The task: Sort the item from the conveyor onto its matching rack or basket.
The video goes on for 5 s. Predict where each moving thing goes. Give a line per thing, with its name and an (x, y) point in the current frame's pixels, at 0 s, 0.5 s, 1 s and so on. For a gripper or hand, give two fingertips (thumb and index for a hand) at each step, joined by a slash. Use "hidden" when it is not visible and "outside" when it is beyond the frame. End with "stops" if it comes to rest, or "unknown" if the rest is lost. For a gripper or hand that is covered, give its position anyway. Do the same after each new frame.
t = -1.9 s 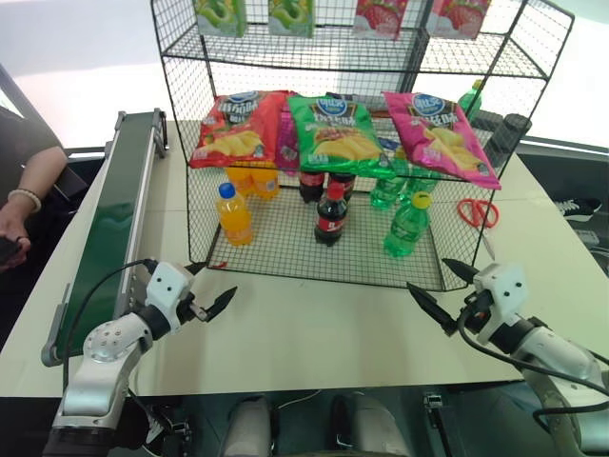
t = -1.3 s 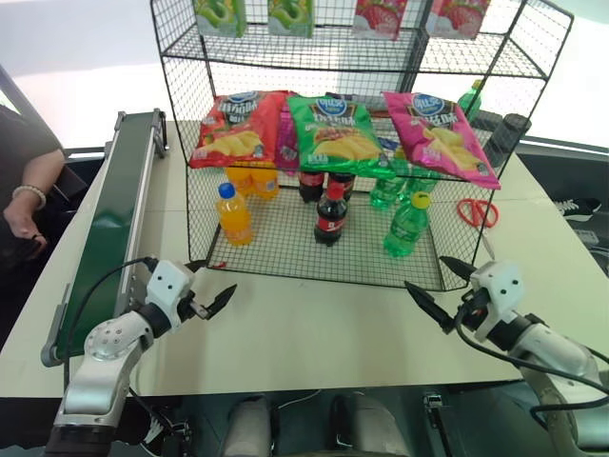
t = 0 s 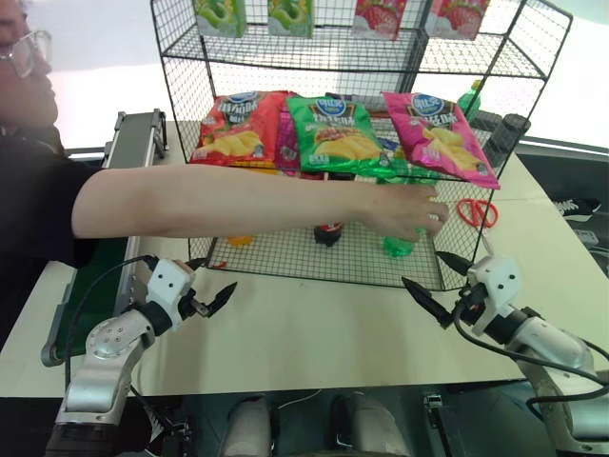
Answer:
green soda bottle with yellow cap: (406, 226) (240, 167) (32, 93) (90, 88) (123, 93) (120, 103) (114, 115) (110, 127) (105, 141) (100, 154) (94, 172)
left gripper: (207, 258)/(237, 282) (204, 255)/(235, 278) (201, 250)/(233, 272) (132, 248)/(175, 253) (75, 254)/(124, 245) (73, 257)/(121, 247) stops
right gripper: (402, 277)/(435, 251) (398, 278)/(432, 253) (395, 280)/(428, 255) (364, 279)/(394, 249) (324, 290)/(351, 254) (315, 297)/(340, 258) stops
hand on the left: outside outside (43, 239)/(55, 243) (34, 237)/(46, 246) (35, 237)/(44, 248) (27, 238)/(34, 252) (16, 241)/(18, 258) (10, 242)/(12, 260) stops
hand on the right: (419, 198)/(438, 193) (232, 124)/(245, 116) (2, 30)/(10, 22) (68, 67)/(83, 58) (76, 82)/(92, 72) (30, 103)/(48, 95) outside outside outside outside outside

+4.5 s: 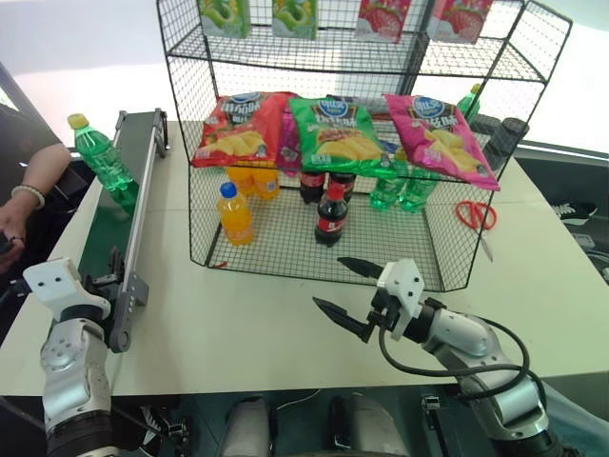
green soda bottle with yellow cap: (100, 154) (94, 172) (87, 190) (79, 213) (69, 234) (65, 241) (150, 239) (261, 251) (311, 255) (315, 256) (323, 254)
left gripper: (69, 258)/(116, 247) (70, 258)/(118, 247) (69, 257)/(118, 246) (68, 255)/(116, 244) (65, 251)/(110, 241) (65, 246)/(106, 238) (151, 242)/(184, 251) (262, 247)/(281, 277) (311, 248)/(324, 287) (314, 248)/(327, 288) (314, 245)/(332, 292)
right gripper: (312, 297)/(337, 259) (312, 297)/(337, 259) (310, 297)/(334, 259) (310, 297)/(334, 258) (310, 296)/(334, 257) (310, 296)/(334, 257) (308, 289)/(331, 249) (305, 280)/(327, 241) (303, 277)/(325, 237) (302, 276)/(325, 243) (310, 271)/(332, 241)

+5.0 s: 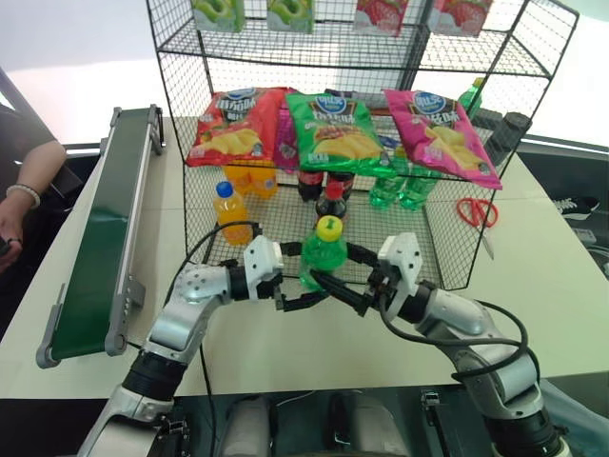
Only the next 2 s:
green soda bottle with yellow cap: (323, 254) (361, 240) (400, 226) (406, 224) (406, 224)
left gripper: (314, 245)/(332, 292) (303, 246)/(323, 288) (292, 247)/(314, 284) (292, 247)/(314, 283) (288, 242)/(308, 279)
right gripper: (310, 271)/(332, 241) (348, 250)/(375, 231) (385, 228)/(419, 222) (390, 224)/(430, 221) (403, 258)/(443, 245)

